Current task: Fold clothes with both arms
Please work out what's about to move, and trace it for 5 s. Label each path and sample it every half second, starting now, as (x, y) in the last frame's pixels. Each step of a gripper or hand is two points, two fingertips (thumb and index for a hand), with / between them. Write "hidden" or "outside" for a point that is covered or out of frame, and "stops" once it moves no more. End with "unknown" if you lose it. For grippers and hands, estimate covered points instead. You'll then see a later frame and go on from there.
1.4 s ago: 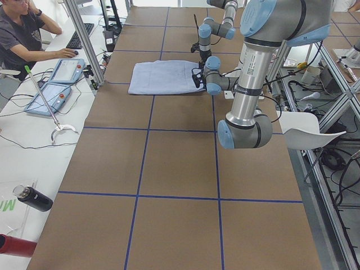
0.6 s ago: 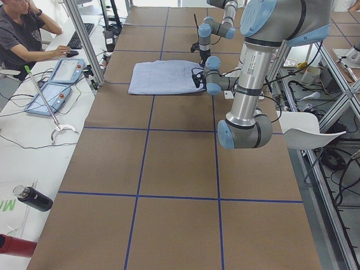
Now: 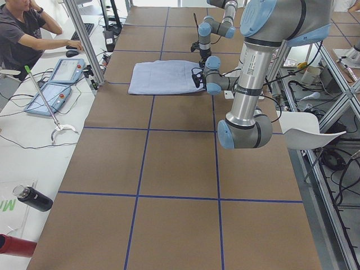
hand on the left: (77, 44)/(82, 46) (73, 43)/(78, 44) (69, 42)/(74, 42) (67, 42)/(71, 41) stops

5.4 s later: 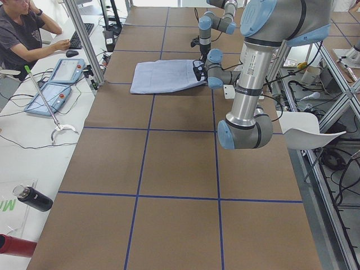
light blue cloth: (168, 76) (174, 77) (179, 78) (180, 79) (181, 80) (180, 80) (178, 80) (176, 80) (174, 80) (172, 80) (170, 80)
robot's left gripper: (206, 80)/(206, 80) (211, 74)/(211, 74) (216, 69)/(215, 69) (220, 65)/(219, 65) (208, 66)/(208, 65) (190, 70)/(190, 70) (180, 77)/(179, 76) (174, 79)/(174, 79) (170, 81)/(170, 81) (166, 83)/(166, 83) (163, 83)/(163, 83)
robot's right gripper: (206, 66)/(206, 66) (208, 62)/(209, 62) (215, 54)/(215, 54) (216, 48)/(216, 48) (205, 50)/(205, 50) (194, 55)/(194, 55) (184, 59)/(184, 59) (174, 63)/(175, 63) (172, 65)/(172, 64) (169, 65)/(170, 65) (167, 65)/(168, 65)

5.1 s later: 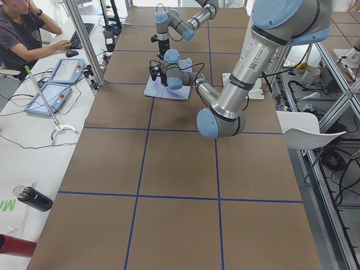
robot's left gripper: (162, 83)/(162, 83) (162, 83)/(161, 80) (161, 86)/(158, 75) (159, 92)/(156, 79) (158, 98)/(156, 85) (158, 99)/(156, 86) (158, 99)/(156, 87) (157, 99)/(155, 87) (150, 103)/(150, 90) (136, 122)/(140, 108) (122, 153)/(130, 138)
robot's right gripper: (167, 65)/(167, 65) (161, 64)/(166, 62) (159, 64)/(168, 60) (166, 71)/(174, 66) (169, 78)/(173, 72) (165, 84)/(166, 76) (159, 85)/(160, 77) (152, 81)/(153, 72) (146, 64)/(148, 56) (151, 37)/(151, 30) (163, 17)/(162, 11)

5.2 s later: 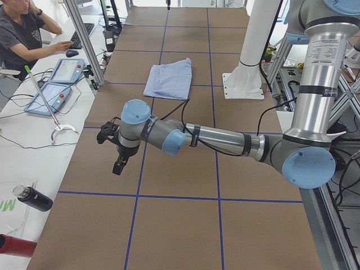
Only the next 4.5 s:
robot's left gripper: (118, 173)/(128, 156) (117, 199)/(129, 179) (138, 216)/(147, 195) (147, 192)/(152, 172) (152, 185)/(155, 166) (160, 193)/(163, 174) stops
robot's right gripper: (169, 10)/(168, 5) (177, 5)/(176, 1) (181, 5)/(181, 1) (181, 6)/(181, 1) (181, 6)/(182, 1) (181, 6)/(182, 2) stops

